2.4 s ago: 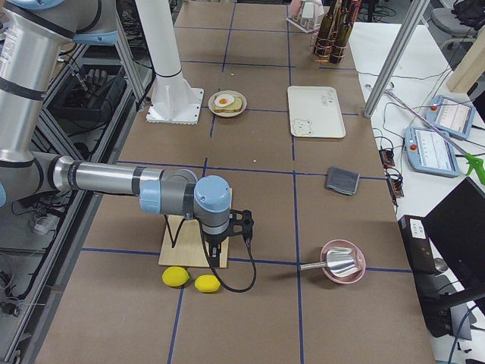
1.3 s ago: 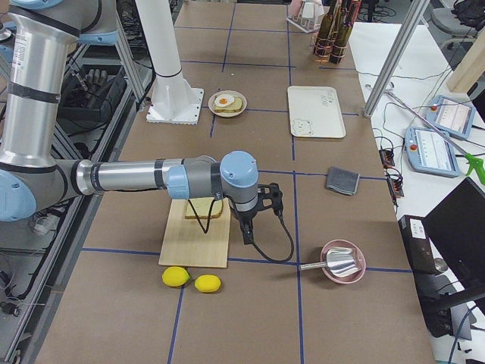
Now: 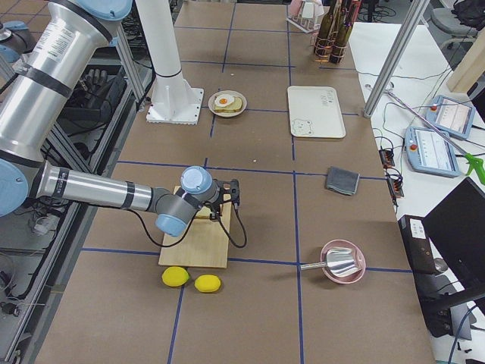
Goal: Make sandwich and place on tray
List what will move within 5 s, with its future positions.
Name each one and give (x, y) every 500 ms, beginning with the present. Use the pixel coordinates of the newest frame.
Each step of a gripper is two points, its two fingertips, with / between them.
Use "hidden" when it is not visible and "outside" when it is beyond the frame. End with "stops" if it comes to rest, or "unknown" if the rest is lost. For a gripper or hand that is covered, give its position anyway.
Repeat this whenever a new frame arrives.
plain bread slice: (204, 208) (204, 208) (204, 208) (204, 208) (204, 207) (207, 182) (215, 147) (224, 111) (227, 99) stops
left gripper: (214, 221)/(215, 215) (209, 223)/(210, 216) (204, 225)/(205, 218) (204, 224)/(206, 218) (205, 223)/(206, 217) (207, 199)/(209, 193) (217, 159)/(218, 153) (227, 117)/(228, 111) (230, 103)/(231, 97) (230, 104)/(231, 98) (233, 107)/(234, 101)

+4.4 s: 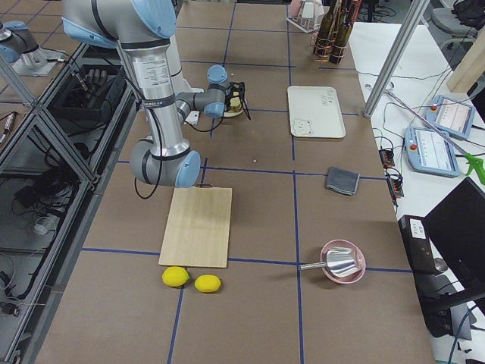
left gripper: (230, 104)/(230, 99) (232, 103)/(233, 97) (237, 141)/(238, 136) (241, 185)/(243, 181) (246, 229)/(248, 226) (240, 249)/(242, 245) (230, 261)/(232, 257) (221, 273)/(223, 269) (217, 277)/(219, 273) stops
right gripper: outside outside outside outside outside outside outside (242, 80)/(242, 77) (238, 86)/(238, 82) (232, 91)/(232, 87) (230, 90)/(230, 87)

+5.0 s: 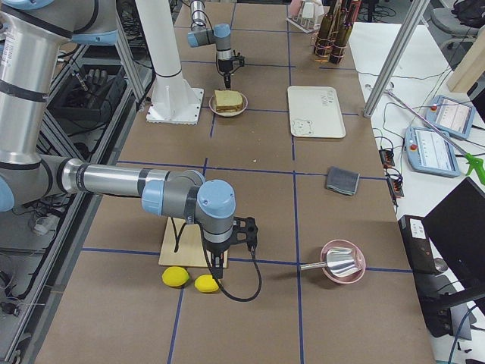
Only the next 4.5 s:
plain bread slice: (228, 99) (249, 92) (270, 87) (293, 88) (303, 95) (314, 102) (321, 107) stops
round white plate: (228, 103) (248, 96) (269, 91) (290, 91) (301, 99) (311, 106) (318, 111) stops
bread slice with fried egg: (228, 102) (248, 96) (269, 91) (291, 91) (301, 98) (312, 105) (318, 110) stops
left gripper: (217, 279)/(218, 275) (216, 280)/(218, 276) (216, 281)/(217, 277) (216, 281)/(217, 277) (214, 282)/(216, 278) (213, 282)/(215, 279) (214, 281)/(215, 277) (219, 276)/(220, 272) (223, 272)/(225, 268) (222, 273)/(223, 269)
right gripper: (228, 91)/(228, 88) (245, 84)/(245, 81) (265, 79)/(264, 76) (284, 78)/(284, 75) (290, 74)/(290, 70) (296, 70)/(296, 66) (300, 67)/(300, 63) outside outside outside

